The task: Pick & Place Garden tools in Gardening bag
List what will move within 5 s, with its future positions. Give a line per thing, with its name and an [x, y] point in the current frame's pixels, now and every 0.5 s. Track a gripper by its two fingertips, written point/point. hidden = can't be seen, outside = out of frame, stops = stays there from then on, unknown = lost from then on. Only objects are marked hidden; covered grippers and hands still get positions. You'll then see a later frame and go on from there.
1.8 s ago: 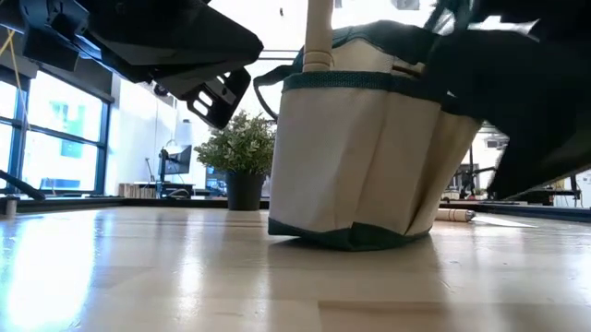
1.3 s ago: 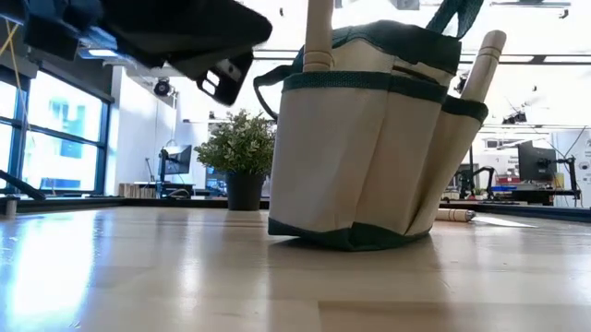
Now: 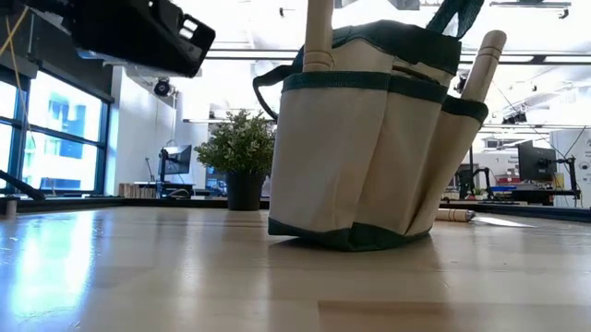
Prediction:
wooden-handled garden trowel: [480, 218] [480, 218] [480, 218] [480, 218] [480, 218] [480, 218] [480, 218] [480, 218] [483, 213] [487, 205] [501, 165]
robot's left gripper: [193, 67]/[193, 67] [159, 91]/[159, 91] [188, 85]/[188, 85] [172, 84]/[172, 84] [181, 87]/[181, 87] [163, 75]/[163, 75] [135, 59]/[135, 59] [123, 54]/[123, 54] [120, 52]/[120, 52] [122, 49]/[122, 49] outside
robot's right gripper: outside outside [442, 44]/[452, 49] [466, 144]/[474, 143] [432, 174]/[446, 175] [432, 205]/[445, 205] [443, 232]/[457, 231] [446, 248]/[460, 244] [448, 247]/[454, 245] [451, 243]/[453, 242] [469, 186]/[471, 186]

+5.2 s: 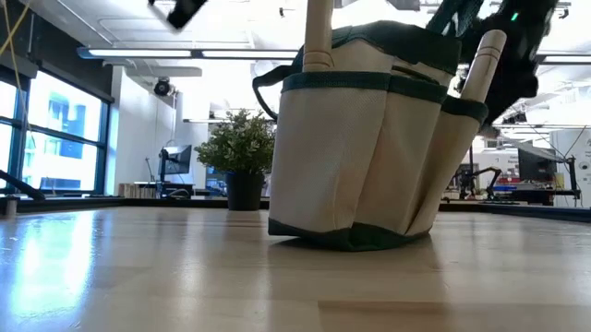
wooden-handled garden trowel: [509, 140] [550, 23] hidden hidden hidden hidden hidden hidden hidden hidden hidden
robot's right gripper: [463, 159]/[466, 160] [503, 53]/[502, 62] outside outside outside outside outside outside stops

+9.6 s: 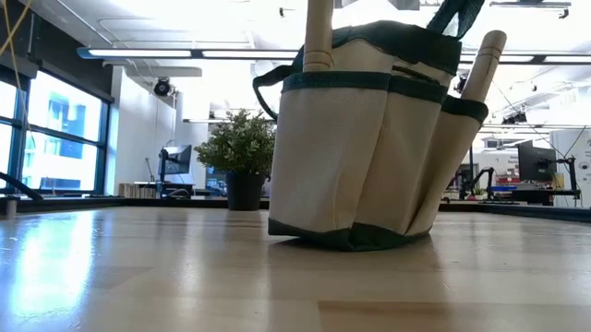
wooden-handled garden trowel: hidden hidden hidden hidden [187, 3] [190, 8] [212, 8] [237, 14] [258, 25] [273, 30] [284, 42]

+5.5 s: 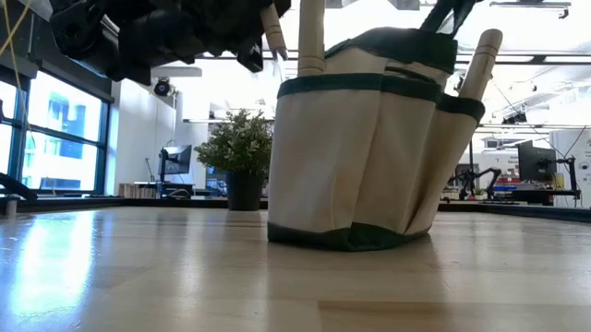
wooden-handled garden trowel: [278, 52] [276, 61] [272, 75] [264, 84] [256, 87] [252, 82] [253, 81] [255, 81] [256, 74] [253, 66] [253, 66]
canvas gardening bag with green trim: [367, 140] [365, 141] [360, 141] [352, 141] [344, 140] stops
robot's left gripper: [289, 1]/outside [292, 18]/[288, 10] [290, 28]/[285, 20] [284, 59]/[279, 53] [279, 56]/[273, 50] [276, 65]/[263, 52] [279, 54]/[267, 40] [286, 40]/[275, 26] [290, 20]/[280, 6] outside outside

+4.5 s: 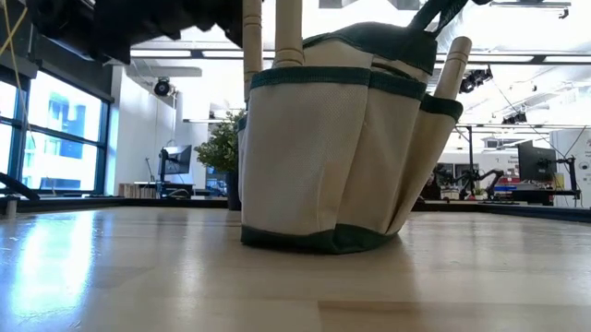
robot's right gripper: outside outside [419, 4]/[414, 46] [388, 11]/[400, 40] [369, 40]/[385, 63] [376, 96]/[393, 108] [374, 137]/[392, 147] [378, 188]/[398, 194] [385, 197]/[406, 202] [382, 196]/[403, 201] [382, 209]/[403, 213]

